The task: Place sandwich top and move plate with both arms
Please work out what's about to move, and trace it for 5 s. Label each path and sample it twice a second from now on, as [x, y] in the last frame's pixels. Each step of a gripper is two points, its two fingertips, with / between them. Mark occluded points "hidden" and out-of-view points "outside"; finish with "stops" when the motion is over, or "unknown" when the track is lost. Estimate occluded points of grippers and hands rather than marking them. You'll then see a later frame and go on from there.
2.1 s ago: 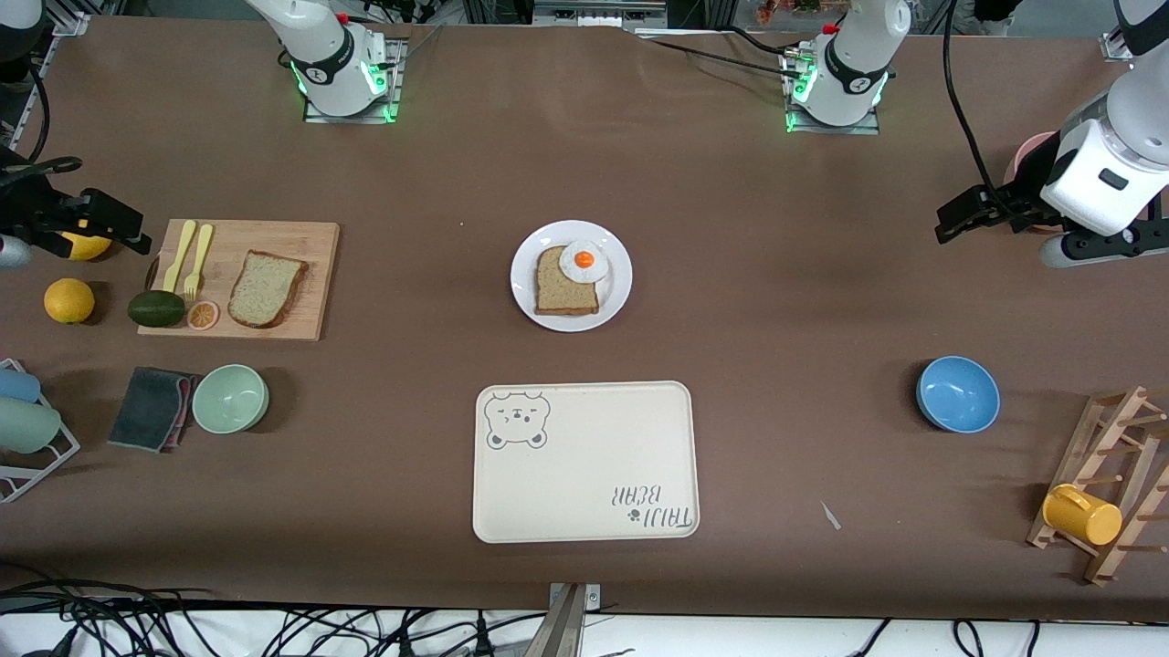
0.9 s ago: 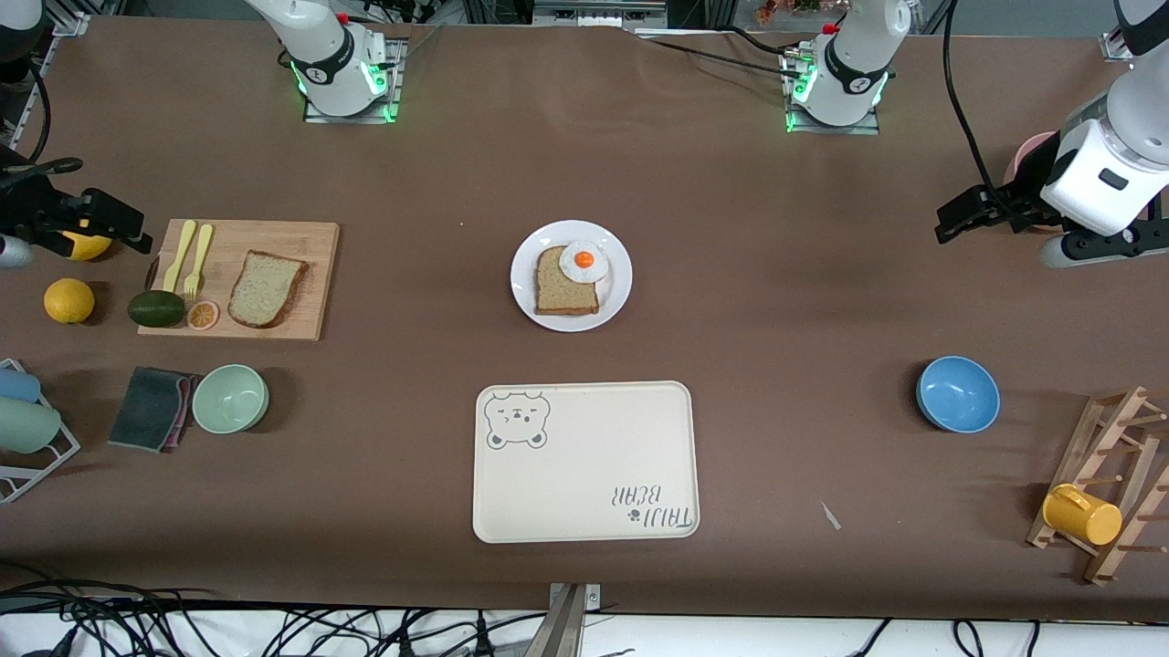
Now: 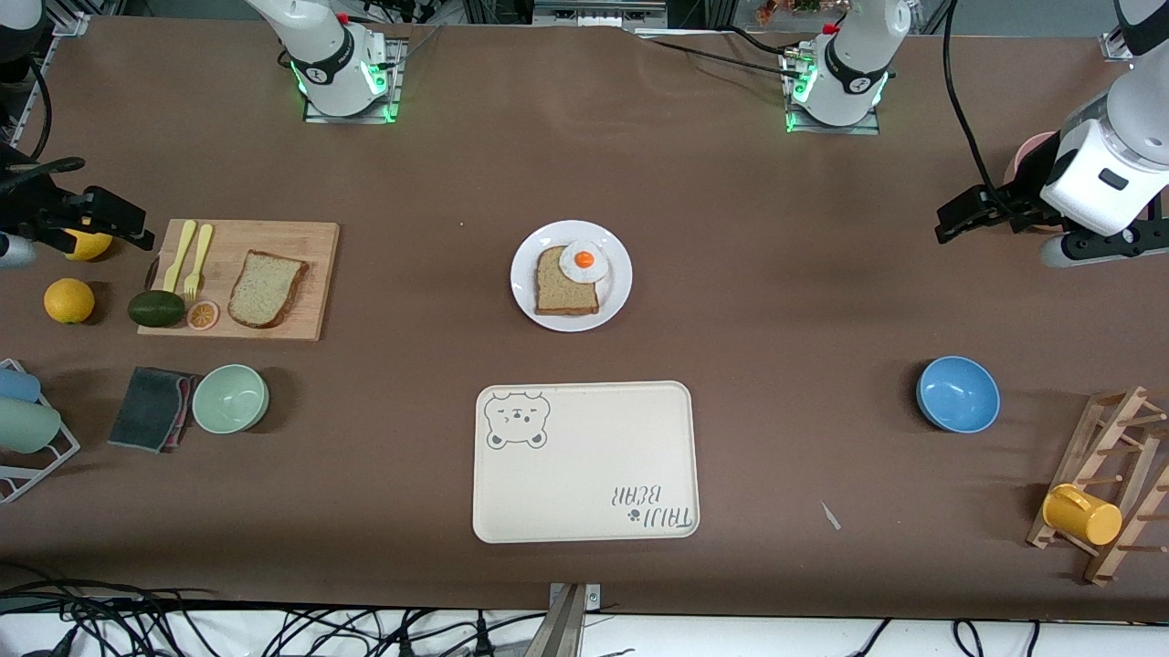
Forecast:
plain bread slice: [267, 288] [267, 288] [267, 288] [267, 288] [267, 288] [267, 288] [267, 288] [267, 288] [267, 293] [261, 287] [304, 270]
robot's right gripper: [75, 245]/[147, 243] [90, 246]/[161, 241] [152, 275]/[216, 269] [218, 294]/[279, 298] [239, 292]/[288, 306] [257, 296]/[290, 309] [261, 303]/[287, 313] [266, 307]/[278, 311] [267, 312]/[273, 314] [257, 308]/[264, 310] [294, 295]/[301, 298]

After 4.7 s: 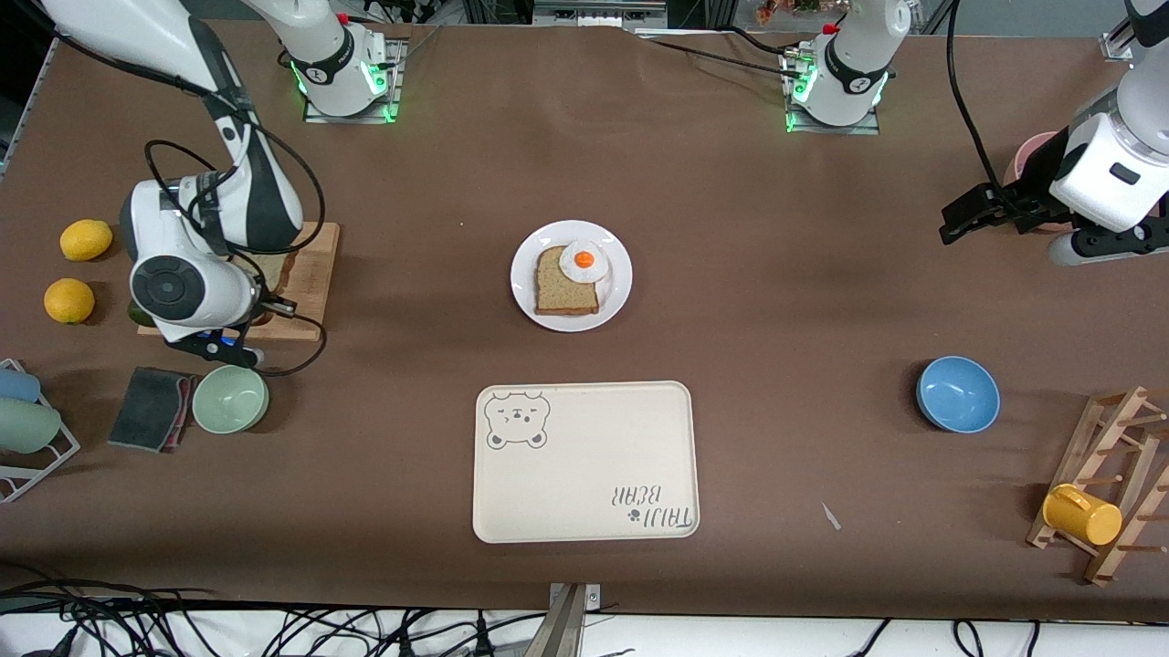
plain bread slice: [258, 283] [361, 261] [527, 258] [556, 267] [570, 270] stops
robot's left gripper: [944, 236]/[1013, 227] [944, 236]/[1013, 227] [943, 238]/[1011, 229] [942, 239]/[1010, 230] [942, 239]/[1010, 230] [942, 239]/[1010, 230] [942, 239]/[1010, 230] [941, 239]/[1010, 230] [939, 238]/[1007, 230] [937, 253]/[1006, 244] [894, 280]/[958, 274]
robot's right gripper: [263, 299]/[270, 301] [360, 286]/[367, 288] [510, 261]/[517, 263] [590, 276]/[596, 278] [587, 276]/[593, 277] [570, 277]/[604, 286] [556, 275]/[608, 287] [431, 274]/[493, 282] [250, 293]/[317, 292] [128, 275]/[197, 272] [97, 262]/[168, 259]

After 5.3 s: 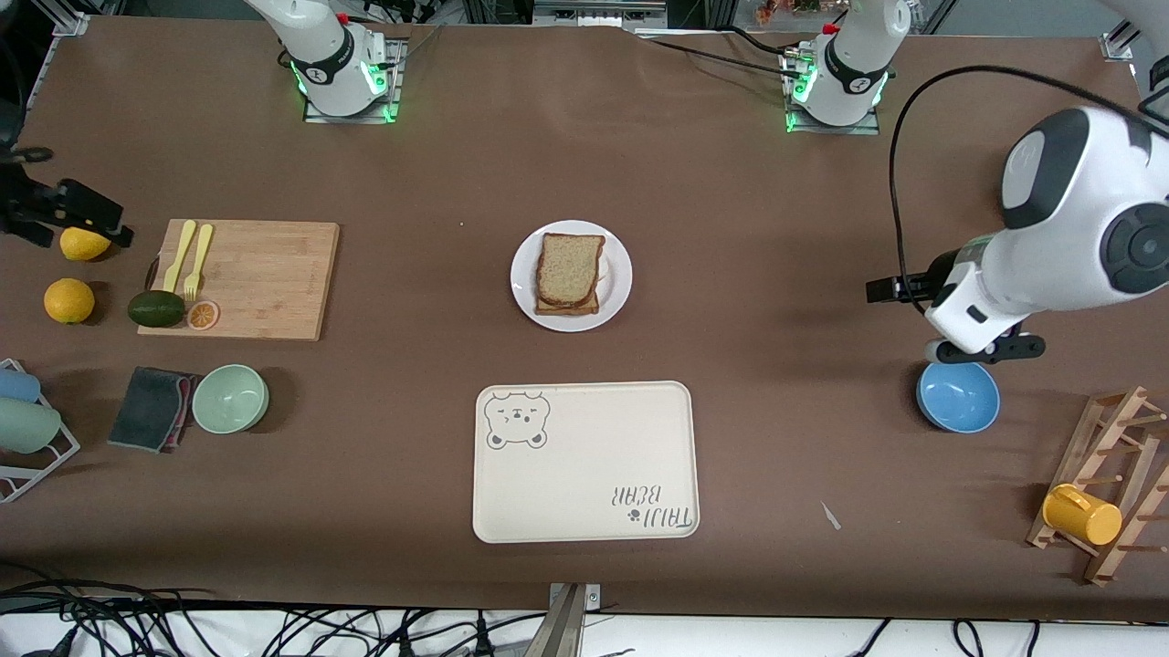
robot's left gripper: [872, 293]/[932, 289] [833, 313]/[884, 313] [820, 322]/[854, 324] [807, 327]/[825, 332] [793, 338]/[803, 347] [752, 335]/[757, 347] [686, 309]/[699, 323] [655, 284]/[668, 299] [640, 277]/[653, 293] [620, 265]/[637, 283] [614, 263]/[631, 282]
robot's right gripper: [52, 239]/[126, 240] [52, 227]/[124, 229] [32, 225]/[104, 228] [23, 226]/[95, 231] [18, 226]/[91, 231] [17, 226]/[90, 231] [11, 225]/[84, 230] stops

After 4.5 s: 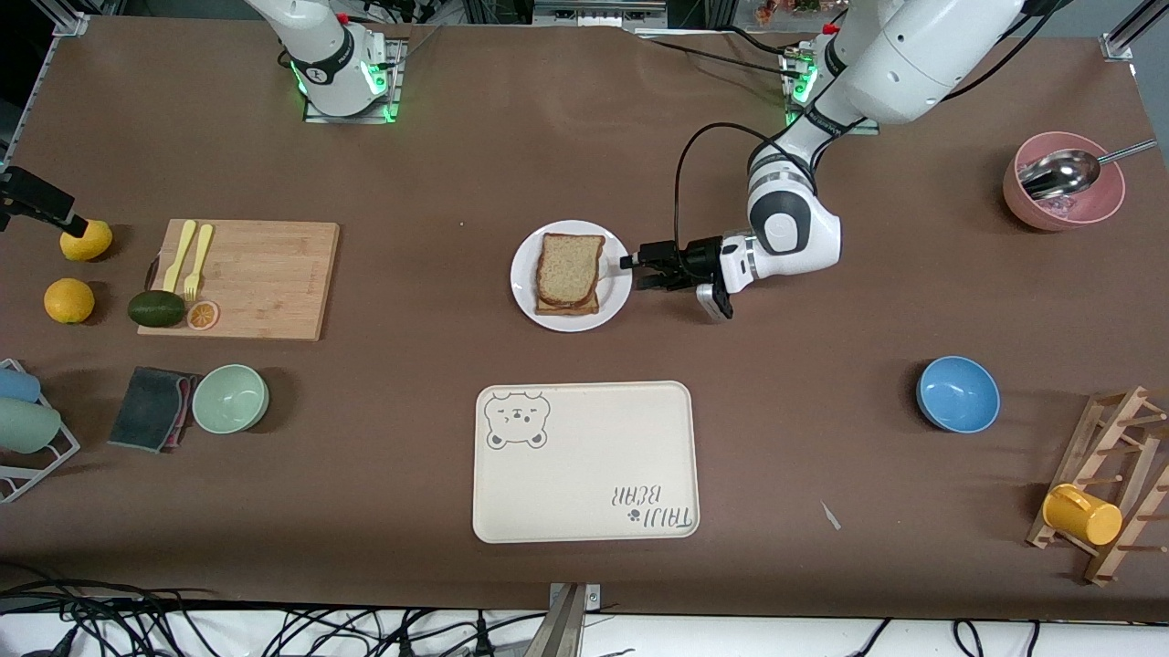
plain bread slice: [570, 268] [570, 268] [570, 268] [570, 268] [570, 268] [570, 267] [570, 259] [572, 265] [571, 278] [579, 304] [592, 333]
white plate: [572, 276] [572, 276] [572, 276] [572, 276] [572, 276] [572, 275] [572, 272] [573, 277] [573, 289] [580, 315] [595, 345]
darker bread slice: [566, 281] [566, 281] [566, 281] [566, 281] [566, 281] [566, 280] [566, 277] [568, 281] [569, 295] [577, 320] [591, 351]
robot's left gripper: [620, 265]/[637, 283] [614, 264]/[632, 283] [610, 265]/[624, 279] [611, 268]/[619, 277] [612, 271]/[617, 276] [614, 273]/[616, 275] [616, 274]/[617, 275] [618, 278]/[619, 279] [617, 286]/[618, 286] [626, 309]/[627, 310] [643, 339]/[644, 340]

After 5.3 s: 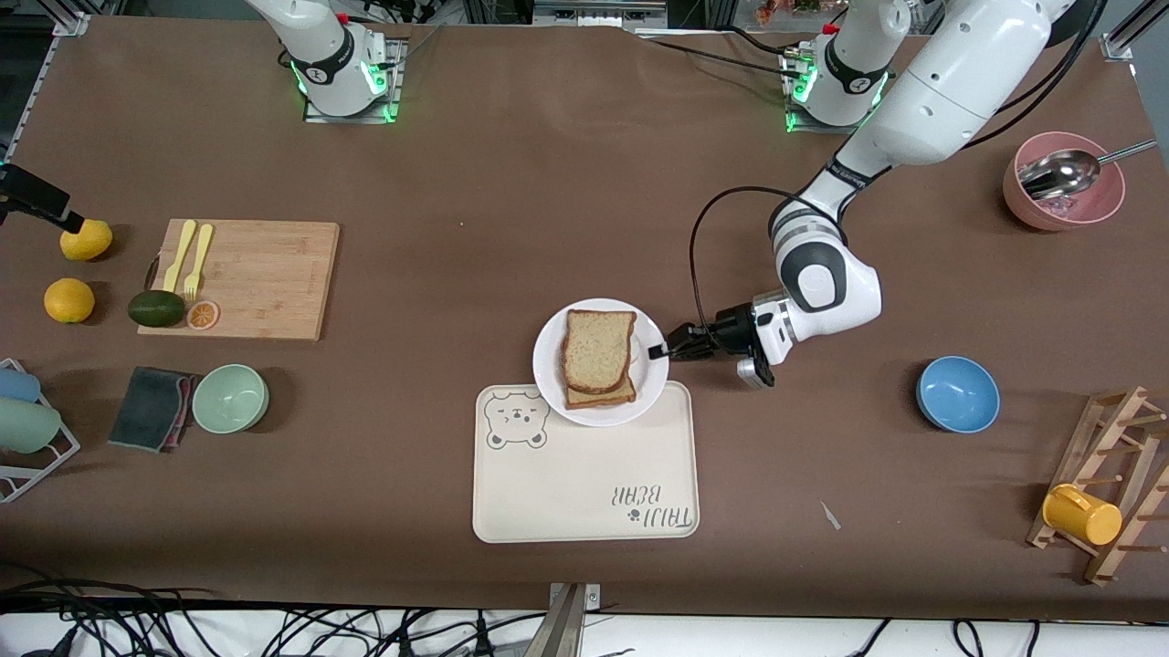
plain bread slice: [597, 350] [606, 388] [601, 418] [596, 444] [590, 452] stops
white plate: [601, 361] [610, 399] [606, 427] [601, 451] [595, 460] stops
darker bread slice: [597, 369] [606, 406] [602, 435] [598, 460] [593, 469] stops
robot's left gripper: [649, 354]/[650, 355] [658, 389]/[658, 389] [649, 415]/[650, 415] [651, 437]/[652, 437] [643, 444]/[644, 444] [641, 443]/[642, 443] [642, 444]/[643, 443] [644, 449]/[651, 447] [648, 451]/[666, 449] [653, 450]/[676, 447] [660, 444]/[686, 442]

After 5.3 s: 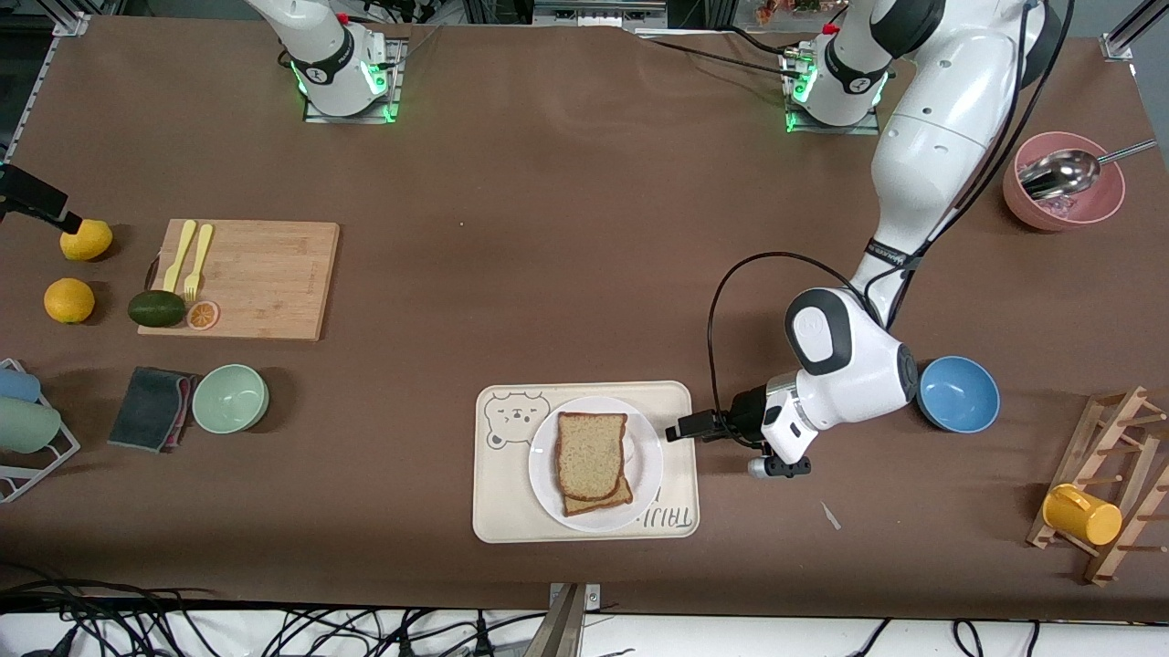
robot's left gripper: [667, 435]/[699, 436] [674, 415]/[712, 420] [695, 394]/[735, 401] [736, 370]/[781, 382] [774, 354]/[822, 365] [814, 342]/[867, 350] [865, 320]/[923, 327] [931, 270]/[997, 274] [959, 226]/[1032, 229] [988, 220]/[1063, 220] [996, 218]/[1072, 218]
robot's right gripper: [2, 219]/[74, 227] [4, 220]/[76, 227] [22, 224]/[96, 227] [23, 225]/[97, 228] [24, 224]/[98, 227] [25, 218]/[99, 220] [24, 213]/[99, 214] [24, 213]/[99, 214] [26, 210]/[101, 210] [24, 206]/[100, 205] [22, 200]/[99, 198]

